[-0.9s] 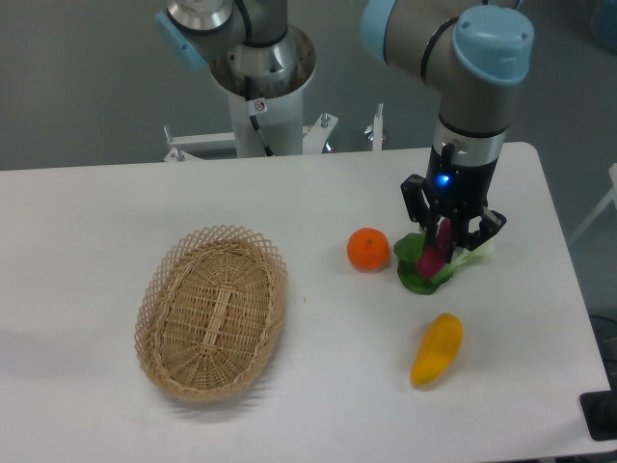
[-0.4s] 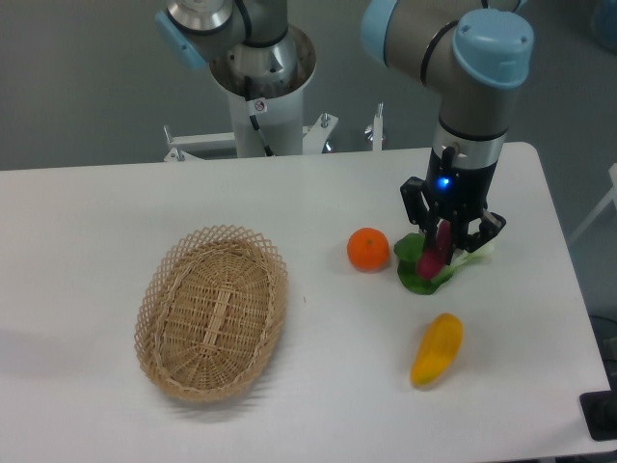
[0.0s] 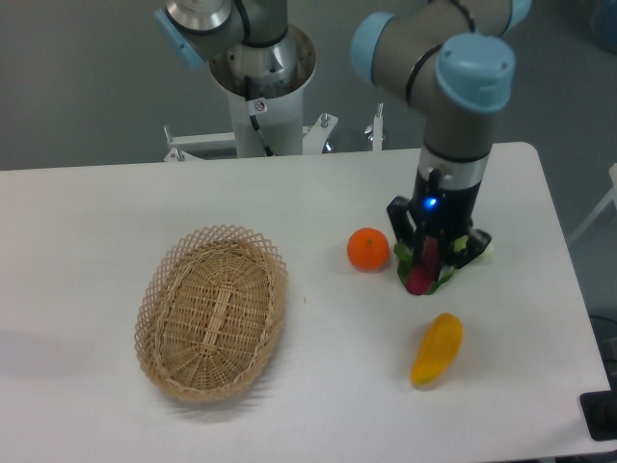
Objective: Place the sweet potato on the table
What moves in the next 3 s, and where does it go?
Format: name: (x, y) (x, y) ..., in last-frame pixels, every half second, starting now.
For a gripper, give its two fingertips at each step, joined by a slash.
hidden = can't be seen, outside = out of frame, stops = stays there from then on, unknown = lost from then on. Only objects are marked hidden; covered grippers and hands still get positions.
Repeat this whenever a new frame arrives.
purple sweet potato: (426, 263) (381, 310) (354, 352) (347, 357) (343, 361) stops
gripper: (437, 274)/(418, 264) (391, 319)/(372, 311) (364, 362)/(346, 356) (356, 369)/(339, 362) (365, 373)/(328, 358) (376, 370)/(326, 352) (432, 325)/(379, 305)

